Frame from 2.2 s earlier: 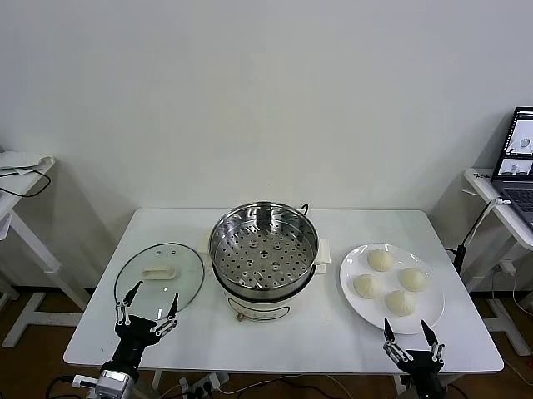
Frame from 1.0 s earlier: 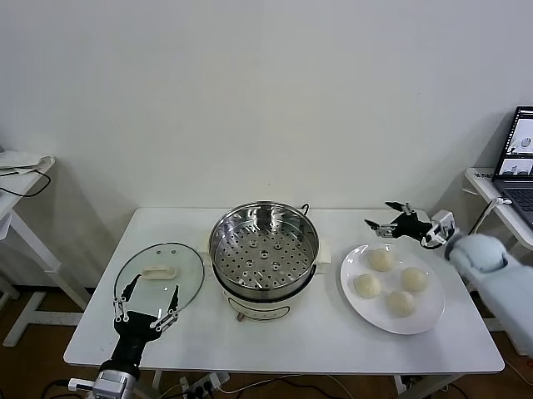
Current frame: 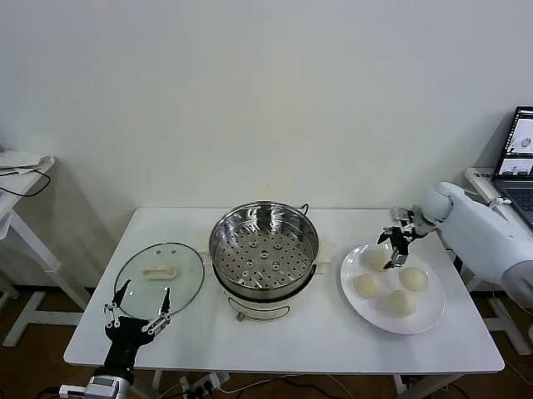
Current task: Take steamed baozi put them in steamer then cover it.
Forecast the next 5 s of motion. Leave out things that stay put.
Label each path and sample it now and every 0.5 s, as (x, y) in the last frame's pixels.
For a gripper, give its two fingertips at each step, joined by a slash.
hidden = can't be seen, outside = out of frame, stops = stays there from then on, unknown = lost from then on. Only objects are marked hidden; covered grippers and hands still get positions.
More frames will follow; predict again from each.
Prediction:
white baozi: (379, 259) (378, 259) (379, 259) (359, 222) (307, 207) (275, 225) (266, 232) stops
robot's left gripper: (126, 281)/(167, 288) (125, 283)/(166, 290) (123, 282)/(164, 289) (124, 278)/(166, 285) (124, 275)/(166, 282) (119, 275)/(162, 281) (116, 275)/(159, 280) (116, 274)/(159, 280) (122, 275)/(164, 281) (117, 277)/(160, 283) (112, 278)/(156, 283)
robot's right gripper: (383, 244)/(389, 269) (381, 248)/(386, 270) (381, 244)/(387, 263) (344, 204)/(359, 222) (285, 204)/(309, 213) (262, 229)/(286, 234) (253, 233)/(280, 237) (271, 216)/(301, 225) (353, 230)/(372, 256) (373, 266)/(383, 293) (368, 272)/(374, 297)

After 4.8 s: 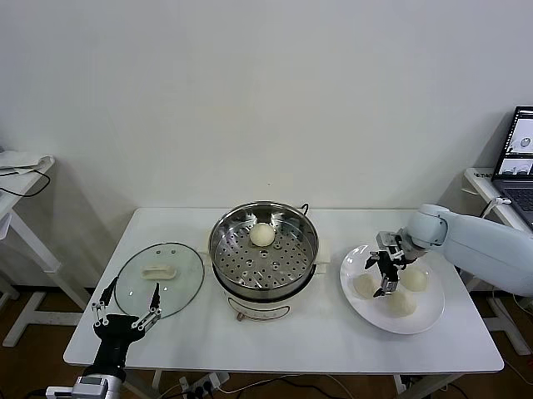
white baozi: (367, 286) (366, 285) (365, 257) (311, 235) (271, 235) (239, 250) (233, 254) stops
robot's right gripper: (370, 270)/(377, 297) (368, 273)/(373, 294) (361, 237)/(368, 255) (303, 215)/(312, 234) (256, 230)/(264, 249) (236, 242)/(242, 261) (233, 240)/(243, 266) (298, 215)/(311, 243) (392, 248)/(405, 277) (405, 280)/(416, 310) (402, 286)/(411, 314)

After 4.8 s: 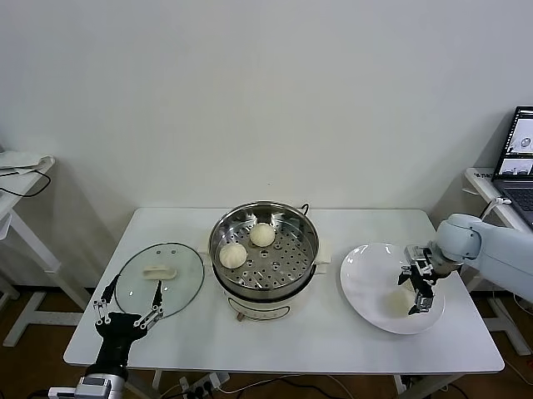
white baozi: (401, 303) (400, 302) (363, 268) (326, 234) (289, 243) (270, 265) (266, 272) (264, 275) stops
robot's left gripper: (115, 275)/(159, 281) (114, 275)/(158, 281) (113, 269)/(157, 275) (114, 267)/(158, 273) (113, 264)/(157, 270) (110, 264)/(155, 270) (108, 264)/(152, 269) (107, 265)/(151, 269) (108, 267)/(152, 272) (104, 270)/(149, 275) (104, 271)/(148, 276)
robot's right gripper: (404, 284)/(413, 313) (400, 289)/(407, 313) (382, 259)/(391, 280) (318, 217)/(339, 234) (276, 243)/(302, 247) (260, 268)/(285, 265) (254, 277)/(285, 273) (272, 240)/(305, 247) (377, 207)/(396, 233) (419, 248)/(430, 275) (417, 263)/(425, 289)

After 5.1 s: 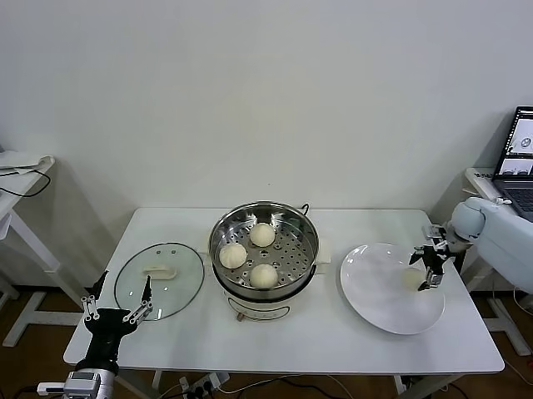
white baozi: (413, 279) (413, 277) (388, 242) (336, 223) (298, 236) (292, 248) (292, 252) stops
robot's left gripper: (103, 271)/(148, 276) (104, 271)/(149, 275) (108, 265)/(152, 270) (115, 262)/(158, 268) (113, 261)/(156, 267) (108, 262)/(153, 267) (106, 263)/(151, 268) (105, 260)/(150, 266) (109, 252)/(153, 259) (118, 245)/(159, 257) (127, 254)/(157, 270)
robot's right gripper: (415, 264)/(423, 290) (417, 267)/(423, 286) (396, 230)/(404, 248) (330, 211)/(340, 230) (297, 227)/(307, 245) (293, 239)/(303, 256) (293, 240)/(304, 260) (289, 230)/(303, 256) (272, 179)/(274, 212) (347, 141)/(318, 160) (399, 194)/(366, 198)

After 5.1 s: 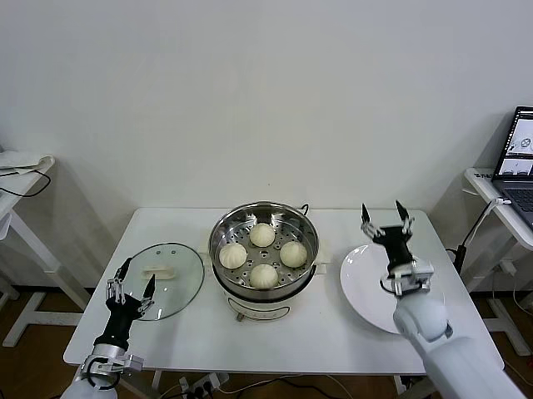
glass lid with white handle: (159, 281) (159, 281) (159, 281) (159, 281) (159, 281) (159, 281) (157, 281) (146, 248) (134, 214) (227, 209) (259, 228)
robot's left gripper: (129, 258)/(155, 274) (147, 266)/(159, 284) (151, 258)/(159, 276) (152, 251)/(158, 269) (155, 247)/(160, 266) (157, 250)/(160, 262) (159, 256)/(160, 259) (142, 237)/(143, 239) (129, 187)/(131, 190) (216, 176)/(218, 179) (268, 197)/(269, 200)
robot's right gripper: (403, 205)/(369, 207) (410, 233)/(377, 231) (414, 241)/(381, 239) (416, 245)/(382, 242) (419, 245)/(385, 241) (420, 243)/(386, 239) (419, 243)/(385, 239) (418, 243)/(384, 239) (420, 242)/(385, 238) (426, 244)/(392, 240) (425, 248)/(391, 243)

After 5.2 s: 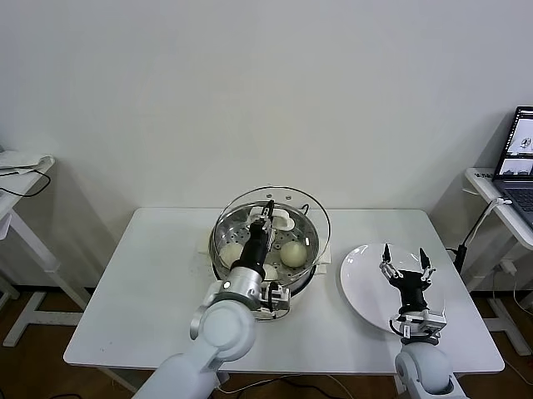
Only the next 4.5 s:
glass lid with white handle: (272, 236) (267, 240) (264, 242) stops
robot's left gripper: (271, 200)/(272, 203) (269, 206)/(269, 209) (265, 208)/(265, 211) (266, 210)/(266, 214) (266, 213)/(266, 216) (267, 212)/(267, 221) (266, 211)/(267, 227) (256, 210)/(259, 236) (209, 202)/(223, 228) (140, 209)/(176, 224)
robot's right gripper: (425, 250)/(391, 244) (428, 249)/(394, 244) (429, 247)/(395, 242) (428, 246)/(394, 241) (428, 246)/(394, 241) (429, 245)/(395, 240) (427, 245)/(393, 239) (433, 241)/(398, 235) (432, 241)/(397, 236) (425, 252)/(392, 246)

